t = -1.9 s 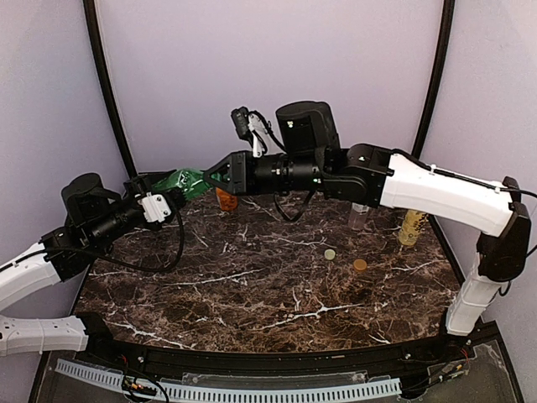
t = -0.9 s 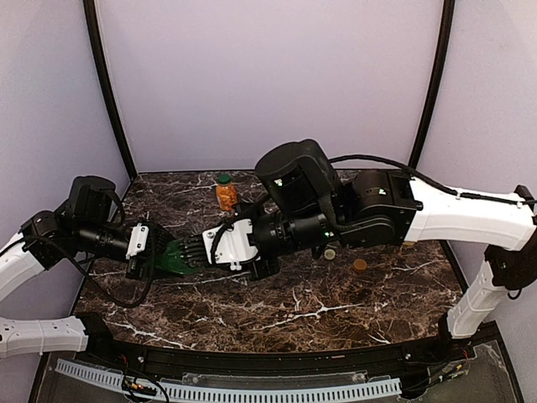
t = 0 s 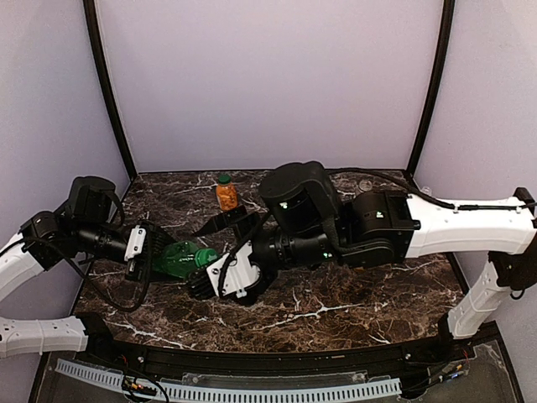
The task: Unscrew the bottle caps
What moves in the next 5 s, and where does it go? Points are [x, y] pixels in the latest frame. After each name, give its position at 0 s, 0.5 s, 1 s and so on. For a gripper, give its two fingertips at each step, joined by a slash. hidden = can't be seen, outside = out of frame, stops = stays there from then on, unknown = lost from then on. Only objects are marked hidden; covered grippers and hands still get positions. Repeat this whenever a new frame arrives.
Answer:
green plastic bottle: [176, 259] [186, 209] [179, 192] [177, 187] [177, 222] [178, 262] [179, 267] [180, 254] [184, 193] [178, 187] [182, 200]
small green bottle cap: [207, 257] [214, 198] [208, 180] [207, 176] [207, 216] [207, 263] [210, 269] [210, 252] [212, 181] [209, 177] [214, 192]
robot's left gripper: [188, 251]/[182, 278] [184, 197]/[191, 222] [173, 177]/[184, 199] [172, 175]/[184, 198] [182, 201]/[187, 227] [189, 254]/[185, 280] [189, 259]/[183, 285] [188, 245]/[186, 272] [174, 178]/[185, 201] [170, 172]/[181, 193] [170, 173]/[181, 194]
robot's right gripper: [212, 287]/[193, 236] [210, 175]/[235, 145] [202, 170]/[226, 170] [207, 173]/[212, 174] [208, 205]/[212, 198] [214, 270]/[210, 256] [214, 277]/[206, 261] [223, 277]/[213, 215] [215, 158]/[240, 155] [204, 173]/[218, 176] [205, 178]/[211, 179]

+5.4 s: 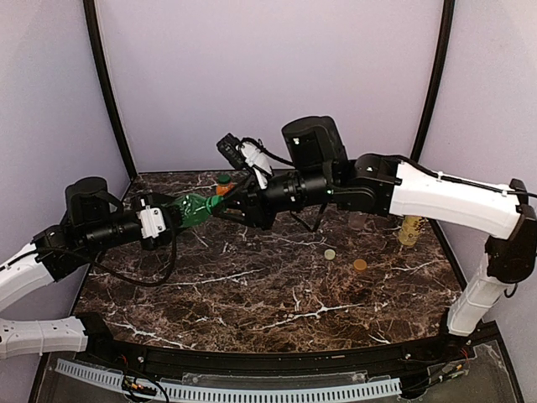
green plastic bottle: [185, 211] [183, 257] [178, 255] [164, 245] [150, 235] [136, 225] [135, 228] [135, 229] [134, 231] [154, 238] [258, 230]
small green bottle cap: [218, 203] [217, 237] [288, 184] [305, 214] [320, 245] [336, 276] stops
robot's left gripper: [183, 199]/[190, 224] [191, 257]/[187, 283] [181, 249]/[184, 272] [147, 231]/[160, 240] [134, 226]/[147, 232] [141, 228]/[152, 239] [144, 229]/[152, 243] [144, 230]/[152, 244] [144, 230]/[152, 244] [148, 235]/[156, 251] [140, 226]/[157, 249]
robot's right gripper: [213, 212]/[218, 205] [215, 267]/[212, 252] [287, 193]/[293, 184] [339, 272]/[346, 268] [330, 283]/[344, 278] [298, 253]/[325, 243] [144, 198]/[170, 172] [126, 197]/[139, 187] [121, 202]/[133, 193] [135, 210]/[139, 206] [257, 185]/[265, 180]

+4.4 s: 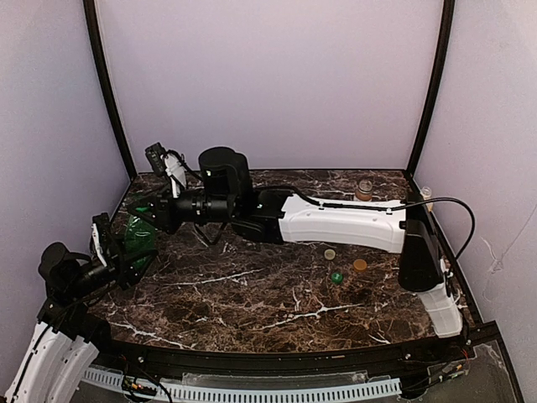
green plastic bottle: [140, 239] [244, 231] [349, 222] [375, 229] stops
robot's left gripper: [147, 235]/[155, 248] [140, 226]/[157, 250] [142, 227]/[159, 248] [140, 228]/[158, 245] [139, 228]/[158, 244] [139, 228]/[158, 244] [137, 229]/[157, 242] [149, 174]/[170, 183] [204, 169]/[219, 182] [216, 169]/[231, 180] [221, 174]/[230, 181]
robot's right gripper: [131, 209]/[136, 204] [235, 182]/[242, 177] [359, 198]/[367, 196] [376, 210]/[384, 209] [376, 209]/[385, 208] [365, 209]/[396, 207] [362, 170]/[392, 169] [373, 165]/[397, 162] [373, 169]/[398, 171] [359, 170]/[385, 174] [357, 171]/[385, 174]

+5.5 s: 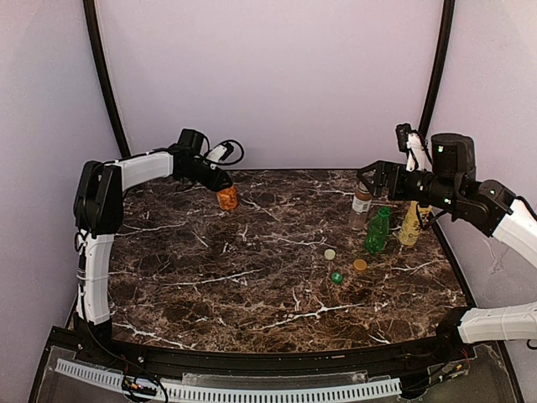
orange juice bottle: [227, 195] [210, 167] [185, 171] [171, 187] [168, 189] [162, 189] [154, 184] [151, 177] [149, 170] [149, 175] [150, 180]
wide dark green bottle cap: [224, 179] [206, 148] [176, 147] [158, 160] [156, 161] [157, 159] [150, 153] [148, 146] [146, 139] [144, 144] [145, 148]
robot's left gripper: [224, 179]/[231, 184] [217, 164]/[222, 170] [177, 143]/[178, 156] [163, 162]/[160, 176] [165, 155]/[161, 184] [141, 147]/[142, 179] [155, 166]/[147, 193] [155, 162]/[149, 188] [154, 162]/[148, 188] [156, 156]/[148, 194] [156, 158]/[151, 186]
robot's right gripper: [358, 173]/[387, 175] [334, 172]/[360, 165] [223, 206]/[240, 170] [167, 217]/[180, 185] [166, 214]/[174, 194] [155, 216]/[164, 194] [145, 210]/[154, 186] [139, 201]/[149, 177] [139, 202]/[150, 176] [141, 205]/[152, 181] [141, 208]/[153, 181]

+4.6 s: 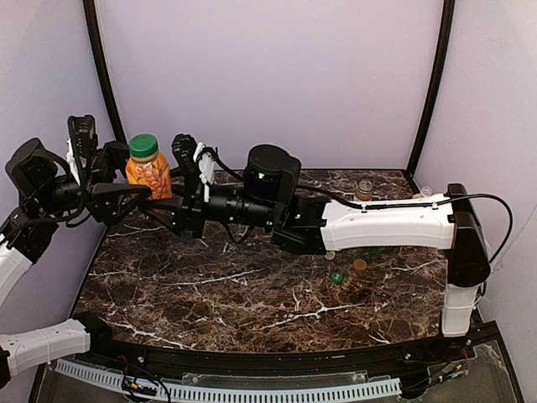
orange juice bottle: [149, 176] [151, 181] [152, 187] [154, 193] [154, 195] [157, 194] [159, 192] [160, 189] [156, 174] [151, 164] [151, 164]
wide dark green bottle cap: [143, 145] [146, 149] [152, 157] [162, 175] [165, 179] [171, 177] [176, 176] [180, 174] [182, 170] [178, 164] [178, 165]
robot's left gripper: [156, 155]/[149, 189] [156, 159]/[151, 187] [159, 167]/[159, 196] [158, 173]/[165, 204] [159, 177]/[167, 207] [158, 178]/[169, 216] [161, 179]/[169, 213] [162, 185]/[169, 213] [148, 157]/[159, 183] [139, 144]/[150, 168] [142, 147]/[153, 171]
robot's right gripper: [141, 205]/[152, 181] [140, 215]/[158, 179] [182, 212]/[204, 175] [150, 167]/[183, 148] [154, 185]/[167, 177] [172, 187]/[185, 179] [168, 179]/[181, 172] [163, 184]/[183, 174] [182, 163]/[209, 163] [171, 163]/[194, 167] [171, 162]/[183, 166]

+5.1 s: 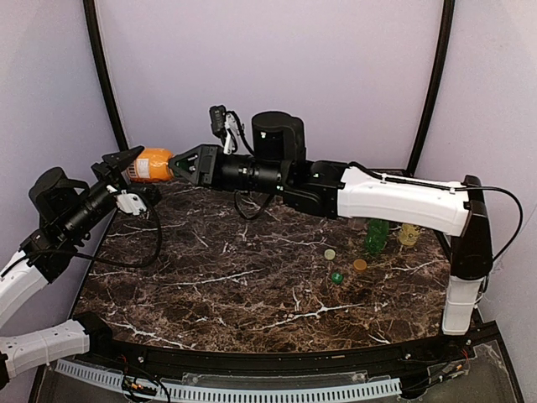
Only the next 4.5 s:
orange juice bottle: [152, 165] [148, 177] [155, 232] [157, 229] [158, 194] [154, 177] [154, 174] [150, 179] [154, 214] [157, 244]
wide dark green bottle cap: [178, 166] [175, 178] hidden hidden [185, 187] [181, 179] [181, 176] [177, 182] [176, 213] hidden
robot's left gripper: [143, 148]/[154, 172] [145, 161]/[153, 189] [162, 224]/[159, 256] [163, 211]/[164, 242] [151, 171]/[162, 197] [144, 156]/[156, 178] [146, 157]/[158, 179] [146, 162]/[156, 188] [153, 200]/[157, 230] [159, 234]/[158, 265]
robot's right gripper: [172, 164]/[181, 167] [167, 181]/[177, 179] [147, 232]/[148, 230] [166, 216]/[172, 195] [185, 165]/[212, 168] [175, 165]/[199, 178] [178, 175]/[188, 181] [171, 186]/[182, 185] [170, 226]/[176, 208] [178, 258]/[173, 237]

